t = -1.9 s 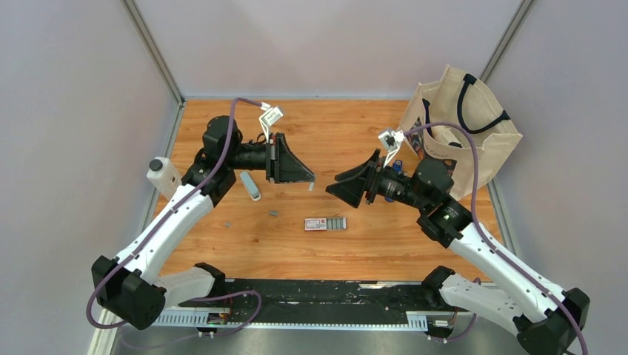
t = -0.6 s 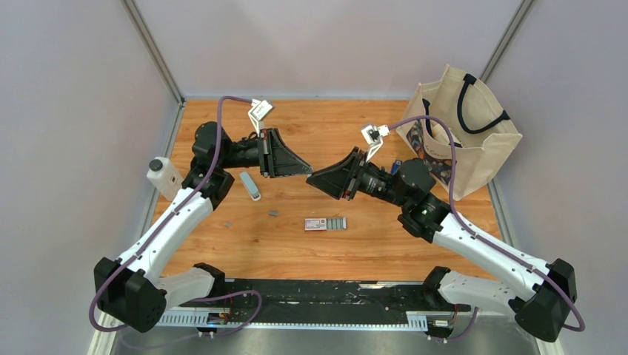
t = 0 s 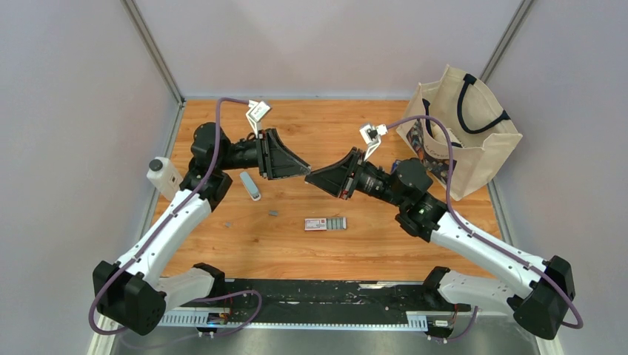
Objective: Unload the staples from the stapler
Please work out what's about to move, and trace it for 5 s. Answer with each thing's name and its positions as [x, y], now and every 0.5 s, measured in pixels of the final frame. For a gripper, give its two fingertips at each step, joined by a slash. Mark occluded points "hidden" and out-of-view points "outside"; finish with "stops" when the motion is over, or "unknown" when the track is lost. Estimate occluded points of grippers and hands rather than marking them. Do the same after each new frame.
silver staple strip: [308, 176] [320, 190] hidden hidden hidden hidden hidden hidden hidden hidden hidden
robot's left gripper: [310, 166]/[310, 170] [289, 157]/[299, 165] [270, 177]/[285, 190] [268, 185]/[270, 187] [263, 185]/[278, 197] stops
robot's right gripper: [306, 175]/[307, 174] [317, 195]/[320, 195] [330, 214]/[333, 214] [325, 223]/[328, 222] [326, 224]/[329, 224] [328, 226]/[331, 226] [326, 225]/[329, 224] [332, 223]/[335, 223] stops

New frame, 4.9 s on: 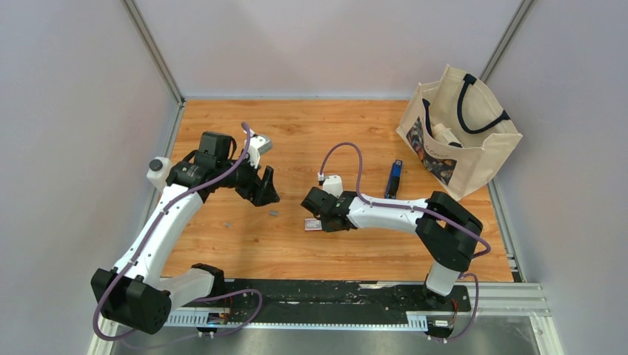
robot's left gripper: [264, 186]/[279, 198] [264, 186]/[279, 198] [264, 186]/[279, 198] [264, 187]/[279, 199] [264, 187]/[279, 199] [273, 204]/[280, 223] [276, 202]/[275, 221] [279, 208]/[277, 223] [278, 209]/[277, 220] [276, 212]/[275, 215] [290, 203]/[289, 205]
robot's right gripper: [331, 224]/[334, 224] [331, 225]/[334, 224] [329, 225]/[335, 224] [327, 221]/[334, 220] [325, 217]/[330, 216] [347, 196]/[361, 196] [348, 204]/[362, 204] [352, 203]/[365, 203] stops

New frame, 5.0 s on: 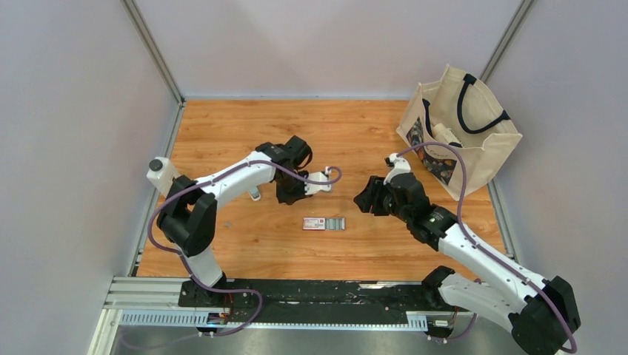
silver staple strip: hidden [314, 166] [325, 155] [324, 157] [323, 156] [323, 156] hidden hidden hidden hidden hidden
robot's left gripper: [291, 202]/[291, 204] [316, 157]/[317, 158] [328, 147]/[328, 147] [325, 149]/[325, 149] [325, 150]/[325, 150] [325, 150]/[325, 150] [324, 154]/[325, 156] [311, 154]/[320, 162] [304, 186]/[314, 198] [301, 198]/[310, 208] [302, 199]/[311, 209]
robot's right gripper: [355, 199]/[367, 199] [344, 186]/[353, 181] [333, 172]/[339, 165] [324, 164]/[329, 158] [323, 159]/[326, 155] [321, 157]/[322, 156] [325, 162]/[326, 161] [338, 203]/[340, 202] [343, 232]/[346, 231] [336, 227]/[339, 226] [338, 227]/[340, 227]

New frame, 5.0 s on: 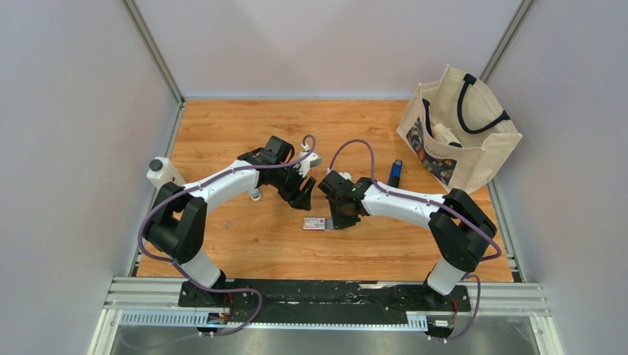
robot's left gripper: [302, 199]/[311, 209] [302, 199]/[311, 209] [303, 198]/[311, 208] [302, 198]/[311, 208] [303, 197]/[311, 207] [302, 198]/[311, 208] [298, 206]/[304, 216] [295, 209]/[300, 220] [294, 217]/[299, 227] [299, 217]/[304, 228] [299, 218]/[304, 228]
robot's right gripper: [338, 227]/[340, 227] [337, 226]/[340, 226] [337, 226]/[340, 226] [338, 227]/[341, 226] [336, 226]/[341, 225] [337, 223]/[342, 222] [356, 223]/[359, 223] [345, 222]/[347, 223] [343, 221]/[345, 222] stops

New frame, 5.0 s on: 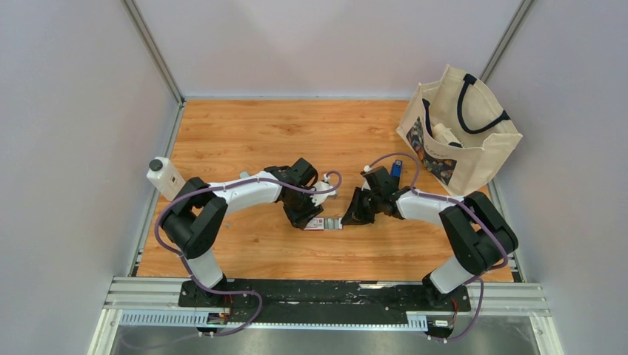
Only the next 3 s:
staple box inner tray: [333, 224] [328, 225] [323, 225] [316, 225] [312, 225] hidden hidden
robot's left gripper: [299, 218]/[304, 228] [300, 218]/[304, 227] [300, 219]/[304, 227] [300, 219]/[304, 227] [300, 219]/[304, 227] [300, 218]/[304, 225] [292, 175]/[302, 193]
robot's right gripper: [341, 221]/[342, 221] [336, 222]/[337, 223] [332, 223]/[333, 223] [325, 223]/[326, 223] [319, 221]/[322, 223] [321, 223]/[328, 226] [329, 203]/[352, 207]

